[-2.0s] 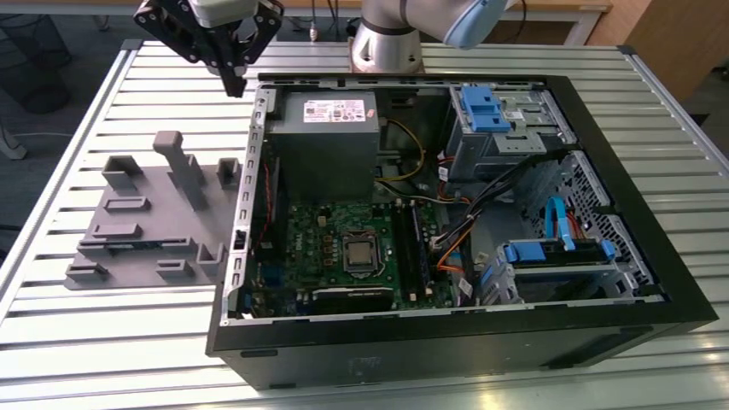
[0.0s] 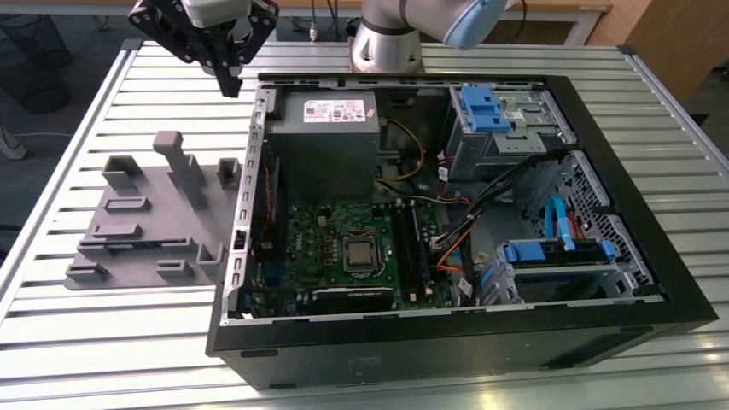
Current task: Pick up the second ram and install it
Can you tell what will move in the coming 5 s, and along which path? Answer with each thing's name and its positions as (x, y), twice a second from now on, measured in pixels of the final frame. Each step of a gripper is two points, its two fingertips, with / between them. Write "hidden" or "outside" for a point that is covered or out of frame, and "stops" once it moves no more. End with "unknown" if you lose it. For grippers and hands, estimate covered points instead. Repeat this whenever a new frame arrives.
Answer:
gripper: (232, 94)/(231, 94) (230, 94)/(230, 94) (228, 94)/(228, 94) (225, 94)/(225, 94) (221, 94)/(221, 94) (219, 94)/(218, 94) (216, 94)/(216, 94) (214, 94)/(214, 94) (212, 94)/(212, 94) stops

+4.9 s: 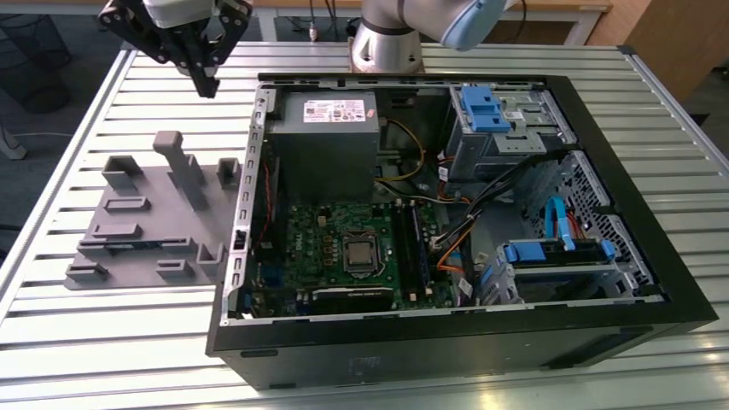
gripper: (209, 95)/(208, 95) (207, 95)/(207, 95) (205, 95)/(205, 95) (203, 95)/(203, 95) (201, 95)/(201, 95) (199, 95)/(199, 95) (197, 95)/(197, 95) stops

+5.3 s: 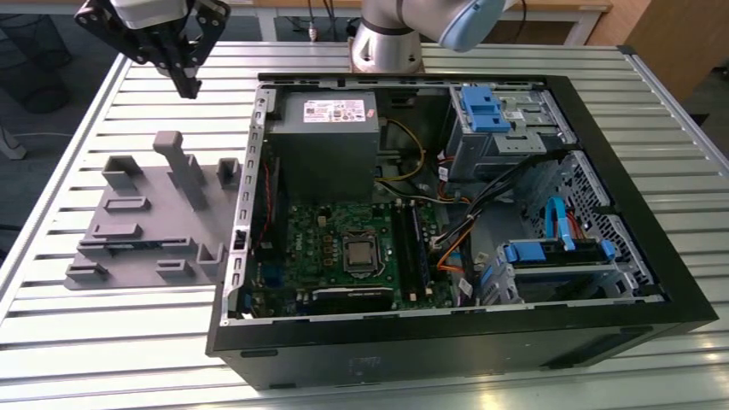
gripper: (190, 95)/(190, 95) (189, 95)/(189, 95) (188, 95)/(188, 95) (186, 95)/(186, 95) (183, 95)/(183, 95) (179, 95)/(178, 95) (170, 96)/(170, 96) (163, 96)/(163, 96) (156, 96)/(155, 96) (146, 99)/(146, 99) (130, 100)/(130, 100)

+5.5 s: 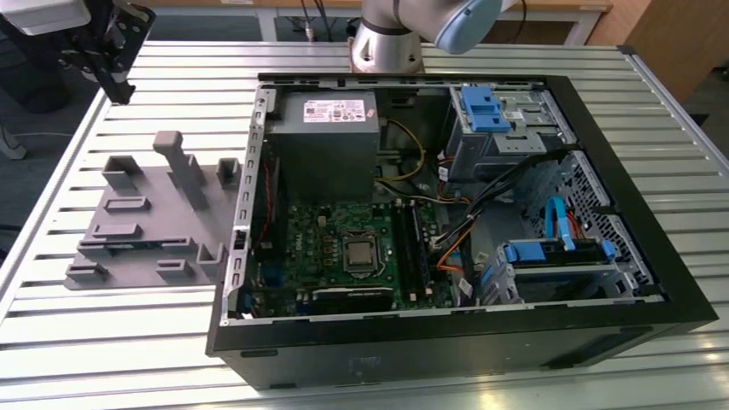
gripper: (123, 100)/(122, 100) (113, 100)/(113, 100) (104, 100)/(104, 100) (101, 100)/(101, 100) stops

